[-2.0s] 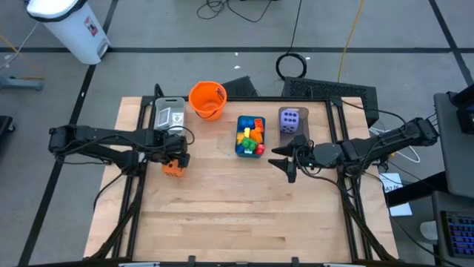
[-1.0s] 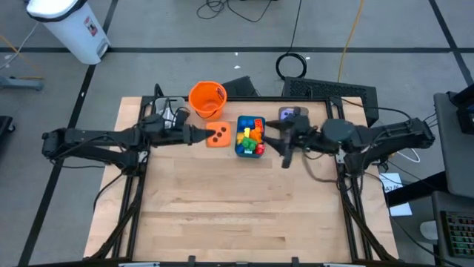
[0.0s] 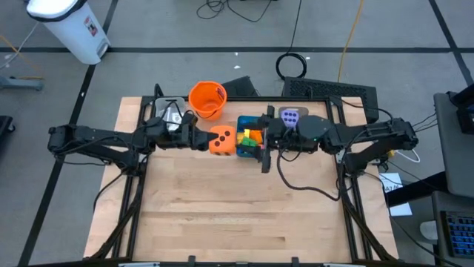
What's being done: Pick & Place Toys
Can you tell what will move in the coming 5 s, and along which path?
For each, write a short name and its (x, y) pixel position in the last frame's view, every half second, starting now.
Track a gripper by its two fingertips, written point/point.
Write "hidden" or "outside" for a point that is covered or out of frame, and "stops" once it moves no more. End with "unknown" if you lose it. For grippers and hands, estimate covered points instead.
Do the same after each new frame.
orange die: (222, 139) (225, 137) (234, 137) (236, 136) (236, 135) (236, 135) (236, 134) (239, 128) (266, 114) (292, 114) (296, 123)
robot's left gripper: (224, 141)/(219, 136) (226, 138)/(221, 132) (237, 140)/(234, 134) (237, 136)/(233, 129) (236, 135)/(233, 128) (236, 135)/(233, 128) (236, 134)/(232, 127) (236, 127)/(231, 120) (234, 112)/(224, 107) (232, 104)/(222, 101) (232, 105)/(223, 102)
robot's right gripper: (236, 143)/(239, 126) (235, 147)/(238, 123) (235, 149)/(237, 126) (235, 151)/(237, 128) (235, 151)/(237, 128) (235, 149)/(238, 126) (236, 147)/(238, 126) (240, 139)/(244, 117) (256, 125)/(262, 104) (290, 121)/(302, 104) (287, 126)/(301, 117)

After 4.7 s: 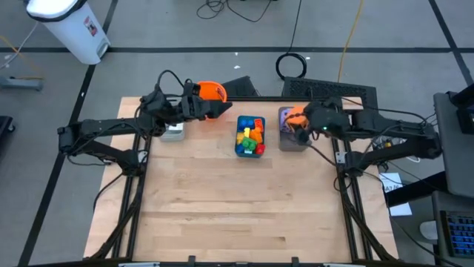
orange die: (298, 119) (295, 127) (292, 130) (291, 131) (291, 131) (291, 132) (289, 133) (285, 134) (281, 135) (278, 138) (275, 140)
purple die: (289, 121) (289, 120) (289, 118) (287, 117) (287, 117) (286, 118) (284, 118) (278, 119) (273, 120) (269, 122) (265, 124)
dark grey translucent bin: (294, 129) (294, 129) (293, 128) (292, 127) (291, 127) (291, 127) (288, 128) (283, 129) (278, 130) (274, 132) (271, 134)
robot's left gripper: (232, 105)/(222, 101) (233, 106)/(223, 103) (233, 106)/(223, 103) (234, 108)/(225, 105) (234, 108)/(225, 105) (234, 108)/(225, 105) (236, 116)/(232, 114) (236, 116)/(232, 115) (236, 120)/(235, 122) (243, 125)/(249, 135) (256, 115)/(262, 130)
robot's right gripper: (291, 123)/(304, 110) (289, 129)/(303, 121) (287, 130)/(301, 123) (285, 131)/(300, 124) (285, 130)/(300, 124) (284, 130)/(299, 123) (285, 135)/(299, 129) (285, 138)/(299, 130) (275, 137)/(287, 127) (273, 144)/(282, 132) (269, 148)/(277, 135)

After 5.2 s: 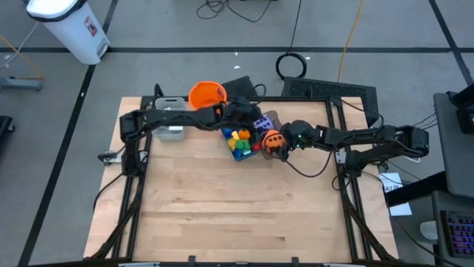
robot's left gripper: (263, 118)/(267, 130) (272, 132)/(273, 138) (272, 139)/(273, 143) (267, 140)/(268, 144) (272, 133)/(274, 137) (255, 96)/(257, 100) (185, 89)/(186, 94) (152, 104)/(153, 108) (158, 117)/(159, 122) (166, 125)/(166, 130) (171, 128)/(171, 132)
robot's right gripper: (269, 148)/(276, 135) (269, 148)/(276, 134) (268, 148)/(275, 135) (265, 147)/(270, 133) (269, 139)/(275, 125) (279, 131)/(285, 116) (296, 115)/(301, 106) (313, 111)/(315, 107) (305, 117)/(305, 117) (300, 126)/(300, 126) (304, 127)/(304, 127)

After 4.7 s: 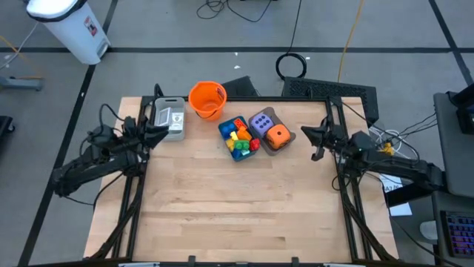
robot's left gripper: (170, 128)/(169, 132) (176, 129)/(175, 132) (180, 131)/(179, 134) (185, 137)/(185, 141) stops

